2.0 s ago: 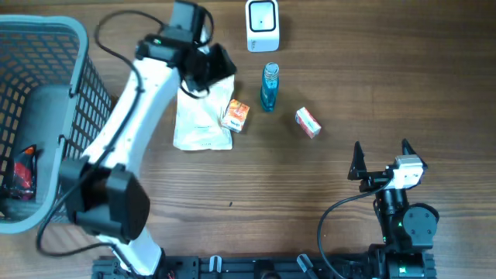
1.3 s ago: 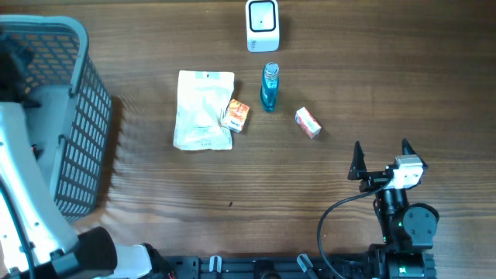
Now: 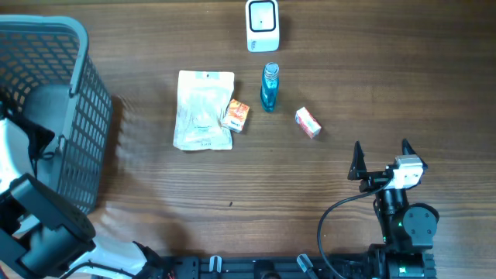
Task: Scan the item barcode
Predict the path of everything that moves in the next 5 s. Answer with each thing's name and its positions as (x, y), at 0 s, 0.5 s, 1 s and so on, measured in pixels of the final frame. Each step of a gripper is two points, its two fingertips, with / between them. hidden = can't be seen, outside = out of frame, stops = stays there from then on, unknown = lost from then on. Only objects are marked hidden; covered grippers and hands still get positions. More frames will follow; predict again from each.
black and red snack packet: hidden (24, 173) (24, 173) (37, 170) (50, 166) (53, 166) (53, 166) (52, 163) (48, 151) (45, 139) (40, 112)
robot's left gripper: (12, 177)/(38, 148) (13, 175)/(41, 146) (11, 167)/(40, 139) (46, 159)/(66, 136) (56, 158)/(71, 140) (23, 153)/(42, 126) (41, 168)/(72, 145) (53, 167)/(86, 158) (67, 170)/(86, 163) (72, 158)/(73, 158) (37, 103)/(37, 102)

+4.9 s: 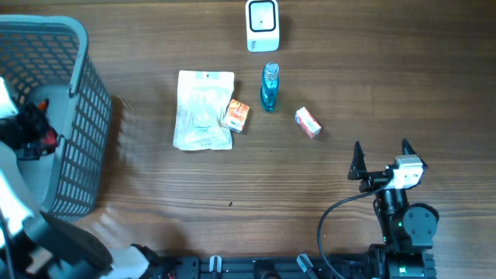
black and red snack packet: (42, 129) (97, 80) (183, 95) (227, 136) (237, 157) stops
robot's left gripper: (42, 119)/(42, 119) (58, 49)/(58, 49) (199, 84)/(199, 84) (229, 113)/(239, 109) (215, 92)/(241, 78) (146, 99)/(183, 77) (151, 125)/(188, 104) stops
robot's right gripper: (357, 143)/(401, 140) (357, 143)/(401, 140) (357, 143)/(401, 140) (357, 143)/(401, 140) (357, 143)/(401, 140) (357, 143)/(401, 140) (357, 143)/(401, 140) (357, 143)/(401, 140) (353, 142)/(381, 136) (355, 134)/(385, 122) (330, 97)/(355, 102)

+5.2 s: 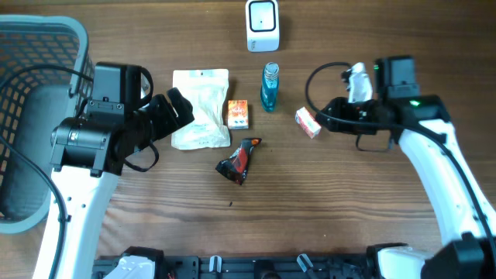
small red and white box: (308, 122) (308, 122) (321, 114) stops
blue mouthwash bottle: (269, 88) (269, 88) (269, 88) (269, 88) (269, 88) (269, 88) (269, 88) (269, 88) (269, 86) (271, 84) (278, 80)
robot's right gripper: (317, 118)/(324, 119) (305, 127)/(306, 127) (317, 102)/(332, 102) (331, 96)/(352, 98) (315, 107)/(333, 111) (283, 76)/(313, 72) (275, 61)/(310, 53) (252, 87)/(286, 77) (257, 82)/(279, 76) (264, 77)/(277, 75) (264, 52)/(278, 50)

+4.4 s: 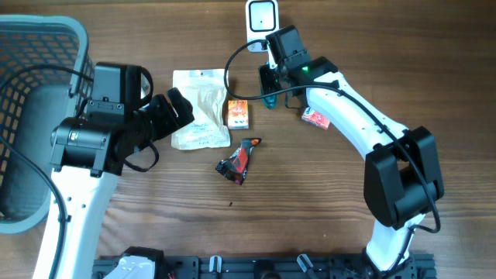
blue mouthwash bottle: (270, 85) (276, 81) (283, 77) (290, 79) (292, 91) (292, 98) stops
robot's right gripper: (264, 78)/(276, 75) (267, 62)/(280, 60) (272, 29)/(286, 29) (293, 70)/(306, 69) (280, 87)/(289, 80) (279, 89)/(300, 72) (289, 61)/(326, 61) (290, 70)/(324, 91) (287, 73)/(314, 93) (280, 80)/(302, 96) (285, 80)/(305, 94)

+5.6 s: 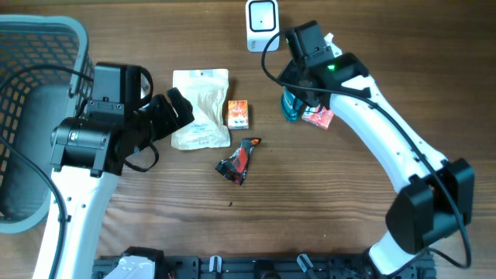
blue mouthwash bottle: (292, 98) (291, 99) (291, 99) (291, 99) (291, 99) (291, 99) (291, 99) (291, 99) (291, 98) (289, 96) (279, 71)
robot's right gripper: (286, 77)/(303, 89) (288, 80)/(303, 88) (284, 69)/(321, 73) (273, 89)/(309, 79) (272, 97)/(307, 89) (289, 101)/(326, 97) (276, 95)/(310, 89) (272, 98)/(301, 92) (280, 92)/(301, 89) (282, 88)/(296, 87) (279, 70)/(292, 71)

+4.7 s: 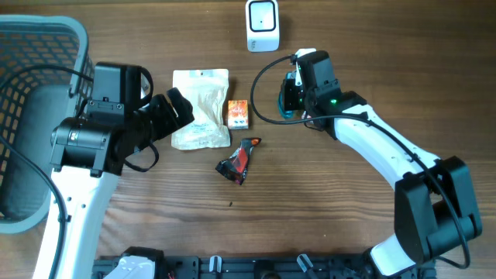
small red and white box: (318, 115) (318, 115) (318, 115) (318, 115) (318, 115) (318, 115) (318, 115) (318, 115) (318, 115) (318, 115) (305, 117)
blue mouthwash bottle: (288, 95) (272, 54) (260, 19) (266, 7) (317, 4) (417, 37) (494, 84) hidden hidden hidden hidden
robot's right gripper: (283, 88)/(296, 86) (273, 43)/(285, 45) (258, 8)/(265, 14) outside outside/(288, 6) (466, 4)/(474, 17) outside outside outside (327, 43)/(360, 45) (306, 121)/(334, 109)

